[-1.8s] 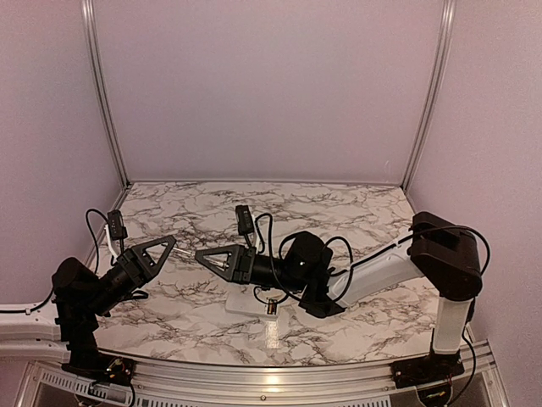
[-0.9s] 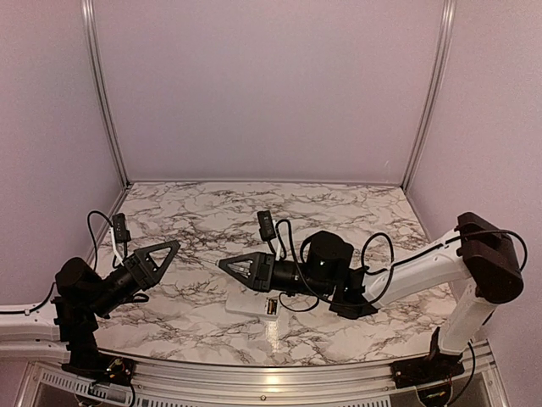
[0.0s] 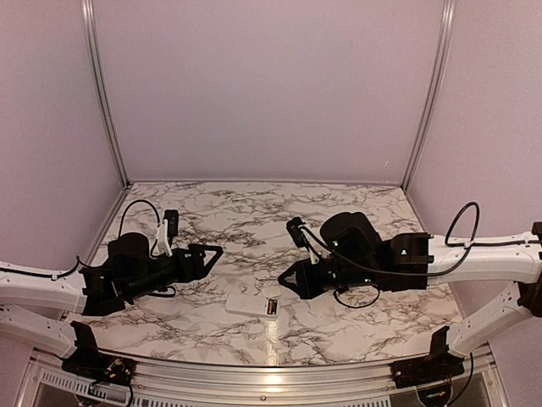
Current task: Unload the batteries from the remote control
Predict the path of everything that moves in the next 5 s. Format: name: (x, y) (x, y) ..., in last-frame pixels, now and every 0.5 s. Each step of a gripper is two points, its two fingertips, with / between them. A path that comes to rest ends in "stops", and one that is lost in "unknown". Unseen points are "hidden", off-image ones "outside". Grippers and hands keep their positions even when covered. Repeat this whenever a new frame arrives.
thin clear-handled screwdriver: (285, 279) (297, 285) (300, 286) (296, 290) (295, 295) (295, 297) (295, 296) (296, 296) (295, 296) (295, 294) (293, 290)
copper and black battery: (270, 307) (270, 307) (270, 307) (270, 307) (270, 307) (271, 306) (276, 301) (277, 299) stops
black battery: (274, 307) (274, 307) (274, 307) (274, 307) (274, 307) (275, 306) (280, 300) (281, 298) stops
robot's left gripper: (203, 254)/(221, 250) (215, 266)/(237, 266) (214, 284)/(237, 285) (213, 287)/(234, 290) (218, 297)/(237, 300) (223, 303)/(240, 306) (233, 310)/(247, 312) (230, 308)/(245, 311) (230, 306)/(246, 309) stops
robot's right gripper: (280, 279)/(283, 278) (293, 285)/(296, 284) (294, 286)/(297, 285) (290, 292)/(293, 291) (288, 299)/(291, 298) (287, 300)/(290, 299) (288, 299)/(291, 298) (288, 299)/(292, 298) (288, 298)/(291, 297) (291, 297)/(294, 296) (289, 294)/(293, 293)

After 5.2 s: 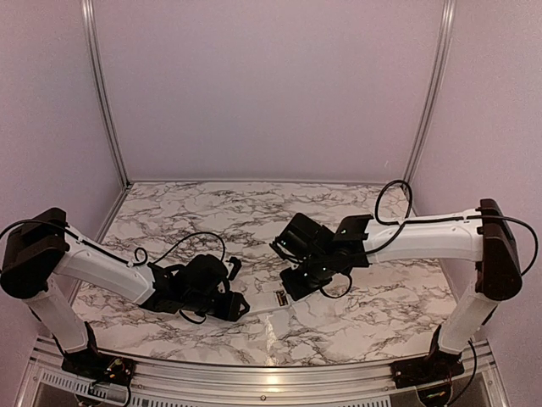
thin clear-handled screwdriver: (292, 287) (290, 288) (292, 287) (301, 292) (304, 297) (306, 302) (307, 304) (307, 304) (307, 303) stops
copper and black battery: (280, 298) (280, 300) (280, 301) (281, 302) (281, 305) (281, 309) (279, 311) (279, 312) (277, 312) stops
black battery: (285, 298) (285, 299) (285, 300) (285, 302) (285, 306) (285, 311) (282, 314) (282, 315) (281, 314) (279, 312) (279, 308)
robot's left gripper: (234, 305)/(248, 309) (234, 305)/(248, 308) (234, 304)/(248, 308) (235, 303)/(248, 306) (236, 303)/(248, 306) (236, 304)/(248, 307) (236, 304)/(248, 307) (236, 304)/(248, 307) (236, 304)/(248, 307) (227, 291)/(252, 299) (237, 298)/(256, 304)
robot's right gripper: (288, 290)/(292, 288) (288, 290)/(291, 289) (288, 293)/(291, 291) (294, 298)/(297, 297) (299, 301)/(302, 300) (300, 306)/(302, 305) (300, 307)/(302, 306) (299, 306)/(301, 305) (304, 306)/(306, 305) (298, 301)/(300, 300) (289, 296)/(292, 295)

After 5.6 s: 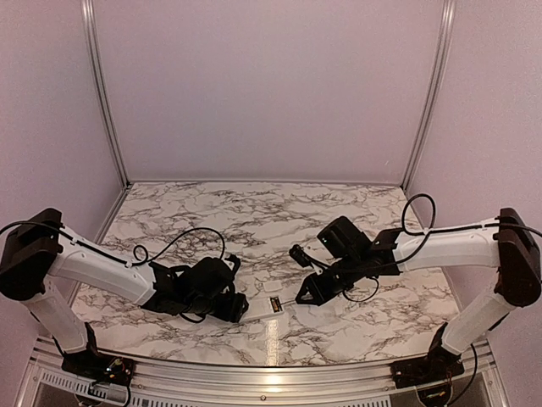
thin clear-handled screwdriver: (304, 298) (303, 301) (301, 304) (298, 302) (293, 289) (288, 275) (298, 270) (307, 268) (315, 271) (310, 282) (305, 291)
copper and black battery: (274, 305) (275, 306) (276, 306) (277, 304) (277, 294) (278, 287) (282, 288) stops
robot's left gripper: (224, 299)/(247, 307) (225, 305)/(248, 313) (231, 305)/(251, 312) (233, 303)/(253, 309) (234, 302)/(254, 308) (235, 302)/(254, 307) stops
robot's right gripper: (297, 301)/(299, 300) (295, 303)/(298, 302) (292, 311)/(294, 310) (292, 309)/(294, 307) (292, 305)/(294, 304) (277, 277)/(280, 276) (280, 278)/(283, 277) (303, 268)/(305, 266) (308, 277)/(311, 275) (308, 290)/(311, 288) (300, 299)/(302, 296)

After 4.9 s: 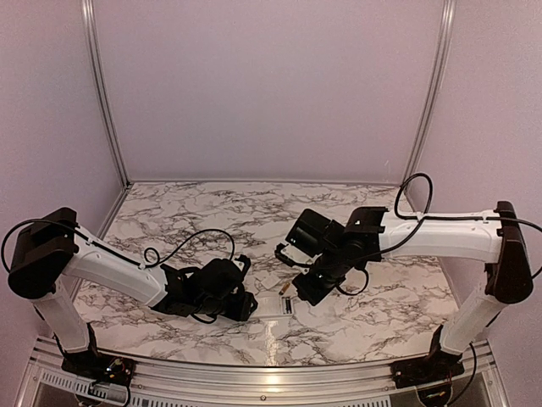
thin clear-handled screwdriver: (306, 291) (302, 294) (302, 294) (298, 296) (299, 295) (299, 295) (298, 297) (305, 303) (309, 307) stops
robot's right gripper: (301, 297)/(303, 295) (298, 302)/(300, 299) (299, 301)/(301, 299) (298, 304)/(301, 302) (301, 301)/(304, 299) (301, 303)/(303, 300) (300, 303)/(302, 301) (300, 309)/(302, 307) (302, 313)/(304, 310) stops

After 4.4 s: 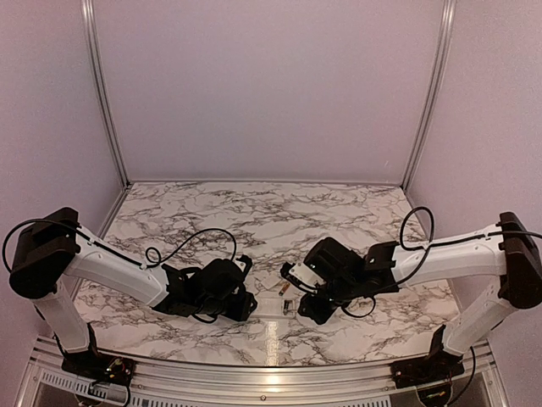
thin clear-handled screwdriver: (308, 309) (308, 311) (309, 312) (309, 311) (309, 310) (308, 307) (304, 299) (305, 298) (309, 295) (314, 303) (313, 311)
robot's right gripper: (299, 314)/(302, 311) (300, 315)/(302, 313) (300, 315)/(303, 313) (301, 314)/(303, 312) (300, 313)/(303, 311) (300, 310)/(303, 308) (295, 300)/(298, 298) (297, 298)/(300, 296) (301, 296)/(303, 294) (307, 306)/(309, 304) (305, 314)/(307, 312)

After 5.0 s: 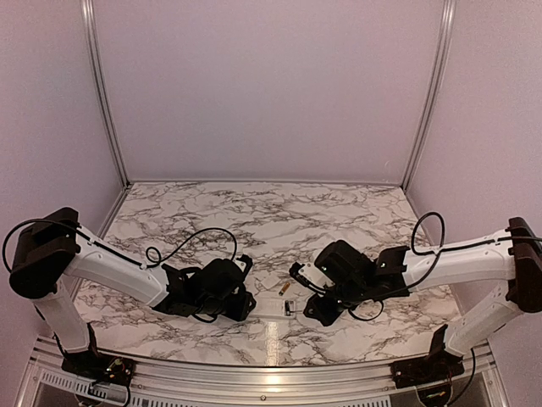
white remote control: (269, 308) (270, 306) (270, 305) (271, 304) (271, 303) (270, 302) (272, 301) (276, 299) (274, 303) (268, 293) (267, 285)
thin clear-handled screwdriver: (313, 311) (310, 306) (308, 299) (310, 292) (314, 304) (314, 305) (314, 306) (314, 305) (312, 304) (309, 297) (308, 291)
black battery: (288, 308) (287, 304) (288, 301) (289, 299) (288, 298) (288, 299) (289, 299) (292, 298) (290, 299) (286, 288) (284, 280)
robot's left gripper: (242, 301)/(254, 305) (242, 301)/(254, 305) (242, 301)/(255, 306) (242, 301)/(255, 306) (234, 299)/(257, 309) (237, 294)/(256, 316) (246, 291)/(258, 316) (253, 293)/(261, 312) (251, 296)/(259, 317) (246, 287)/(255, 309) (243, 279)/(253, 301)
robot's right gripper: (305, 315)/(307, 312) (302, 309)/(304, 307) (304, 298)/(306, 296) (302, 290)/(304, 288) (307, 306)/(310, 304) (306, 308)/(308, 305) (305, 308)/(307, 306) (306, 307)/(308, 305) (305, 305)/(307, 303) (300, 298)/(302, 296) (299, 289)/(301, 287)

